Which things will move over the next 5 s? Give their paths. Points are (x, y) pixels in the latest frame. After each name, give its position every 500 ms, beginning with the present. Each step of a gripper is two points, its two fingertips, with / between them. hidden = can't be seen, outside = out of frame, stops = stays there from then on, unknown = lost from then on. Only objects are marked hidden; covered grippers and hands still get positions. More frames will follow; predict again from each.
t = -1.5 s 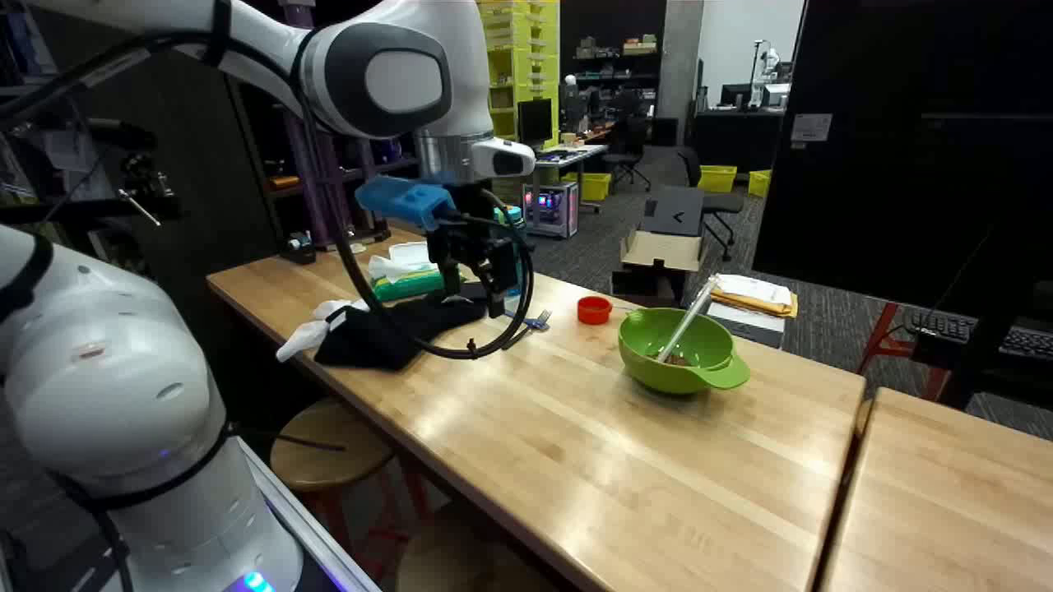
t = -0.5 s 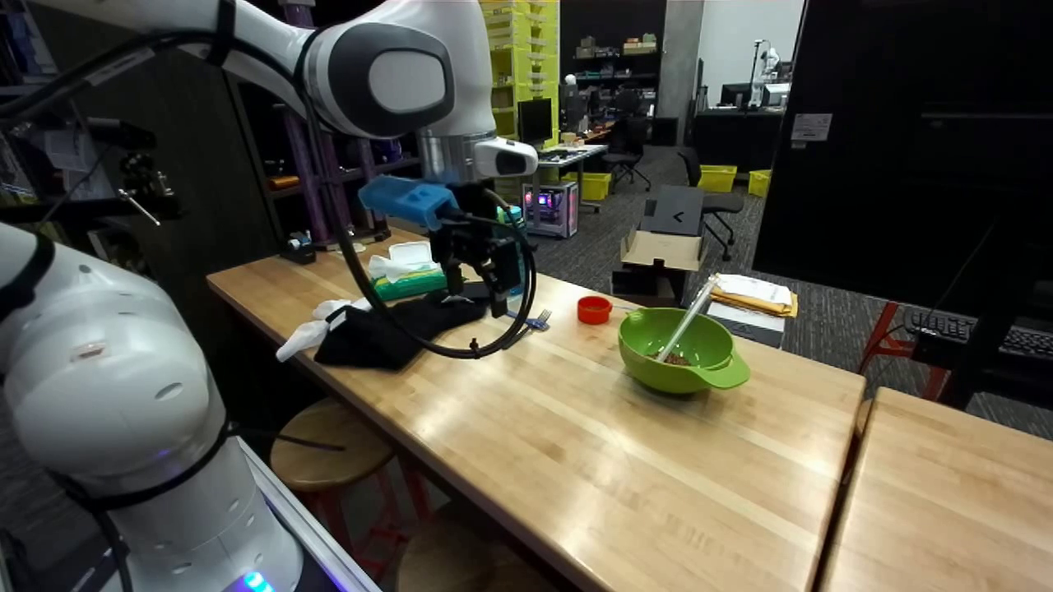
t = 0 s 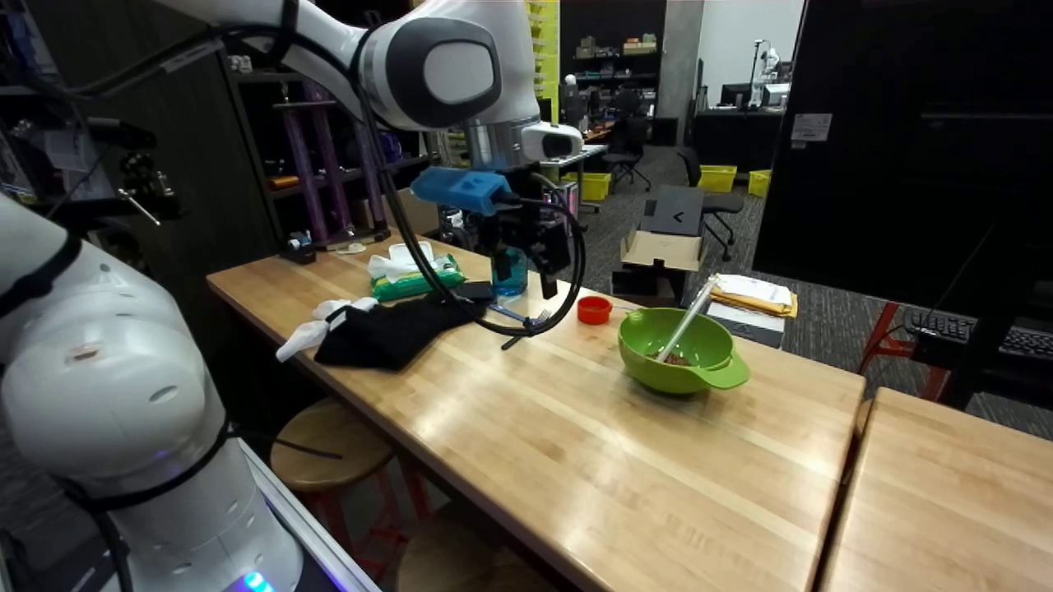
gripper: (551, 297)/(508, 281) (599, 279)/(555, 266) (624, 262)/(579, 251) (644, 254)/(599, 245) (645, 253)/(600, 244) (643, 256)/(599, 247) (646, 265)/(603, 257) (654, 263)/(612, 257) (669, 257)/(623, 254) (668, 258)/(622, 258) (665, 265)/(623, 269)

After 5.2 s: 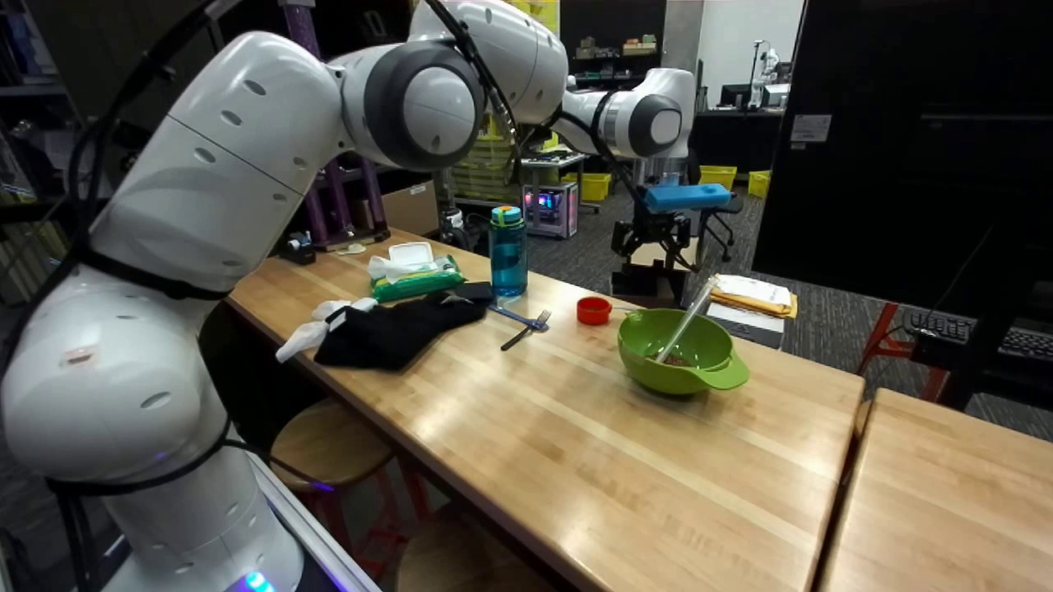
gripper: (667, 268)/(627, 273) (664, 279)/(630, 284) (655, 288)/(624, 294) (649, 297)/(621, 303) (650, 297)/(625, 304) stops

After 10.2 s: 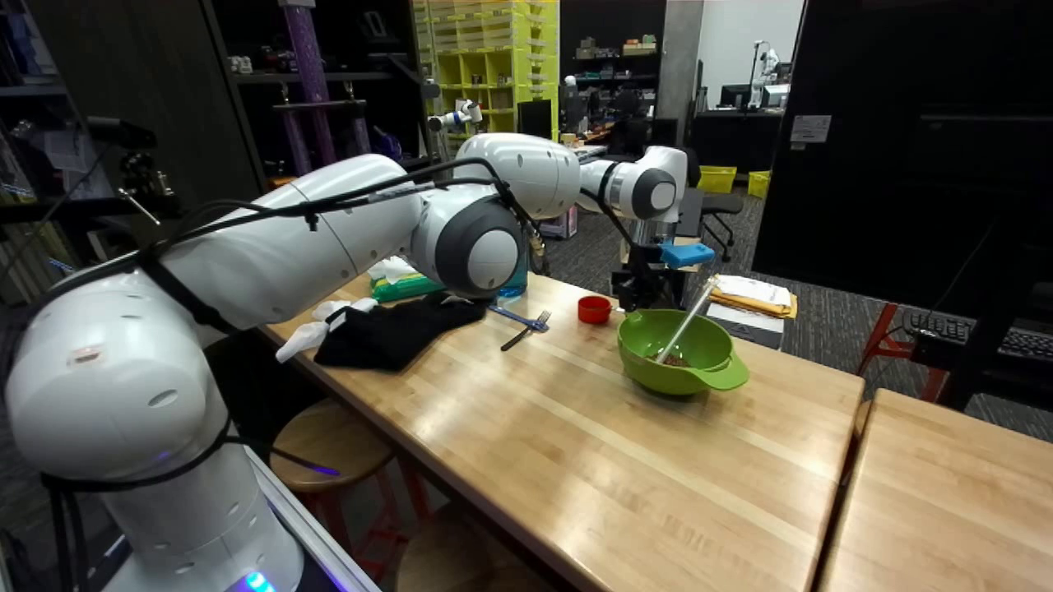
red measuring cup: (599, 309) (603, 305) (602, 304) (600, 304) (598, 304) (596, 303) (594, 302) (590, 296) (593, 283) (602, 268) (614, 260)
gripper: (640, 321)/(629, 325) (637, 323)/(632, 325) (637, 323)/(632, 325) (635, 323)/(630, 325) (630, 323)/(625, 324) (626, 321)/(621, 323) (626, 319)/(620, 321) (623, 310)/(618, 311) (627, 296)/(622, 297) (638, 277)/(632, 279) (654, 266)/(648, 268)

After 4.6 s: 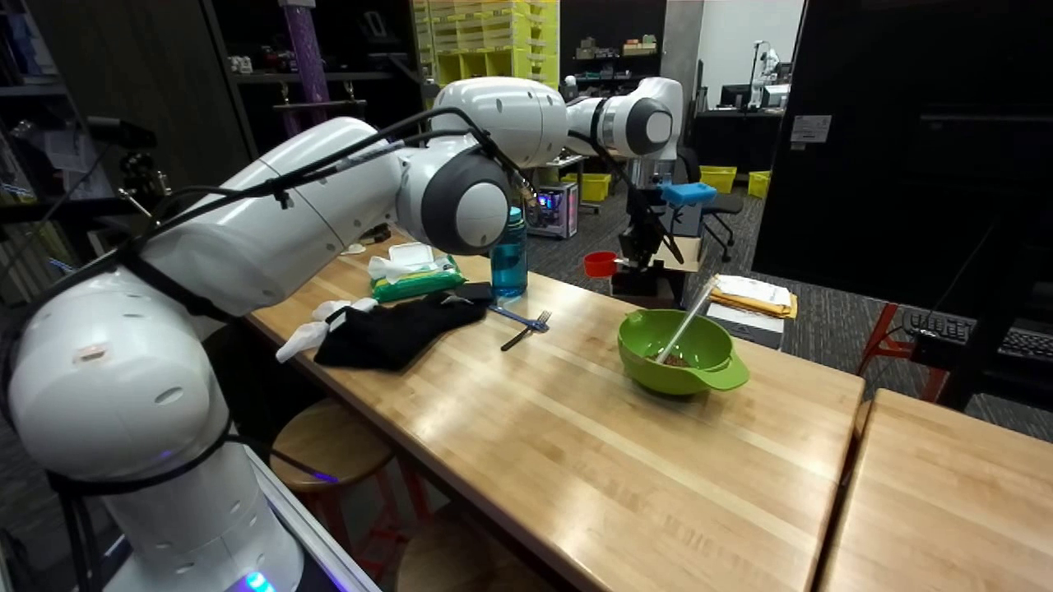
red measuring cup: (604, 265) (616, 259) (628, 253) (640, 251) (644, 264) (639, 277) (628, 288) (616, 301) (624, 299) (636, 297) (658, 294)
gripper: (640, 274)/(635, 276) (657, 264)/(651, 267) (670, 259)/(663, 261) (680, 259)/(673, 261) (685, 276)/(678, 279) (680, 288)/(672, 290) (667, 307)/(657, 310) (653, 321)/(641, 324) (656, 321)/(644, 325) (675, 319)/(662, 322) (698, 318)/(684, 322)

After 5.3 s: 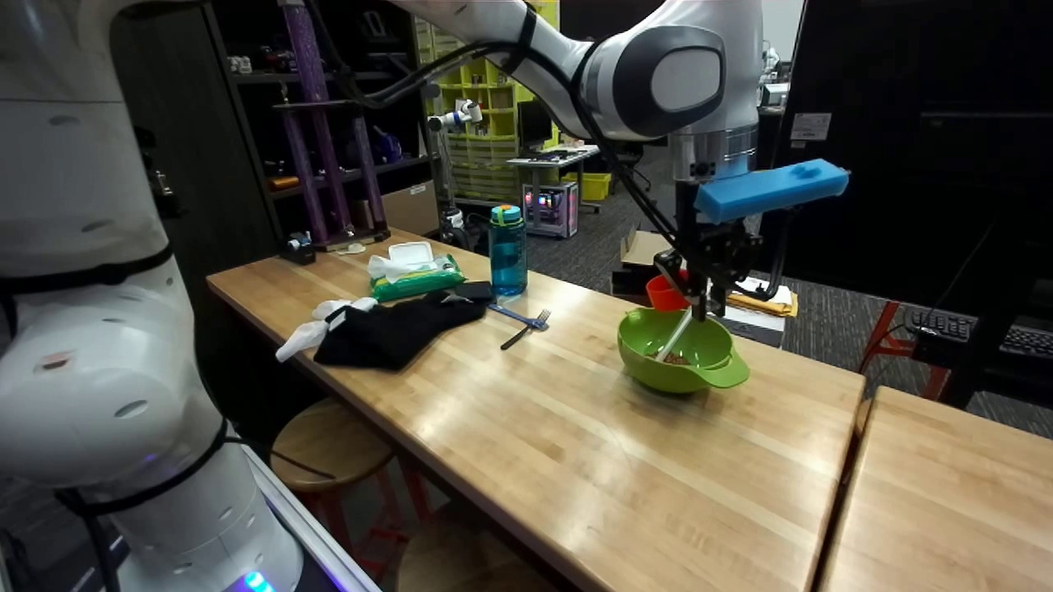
red measuring cup: (673, 293) (691, 299) (709, 305) (720, 311) (723, 309) (721, 311) (714, 316) (709, 319) (702, 323) stops
gripper: (715, 316)/(701, 320) (736, 322)/(722, 326) (757, 326)/(742, 330) (769, 331)/(755, 335) (773, 322)/(760, 326) (770, 317)/(757, 322) (764, 320)/(750, 324) (759, 314)/(745, 317) (751, 314)/(737, 316) (745, 309)/(730, 310) (743, 305)/(727, 306)

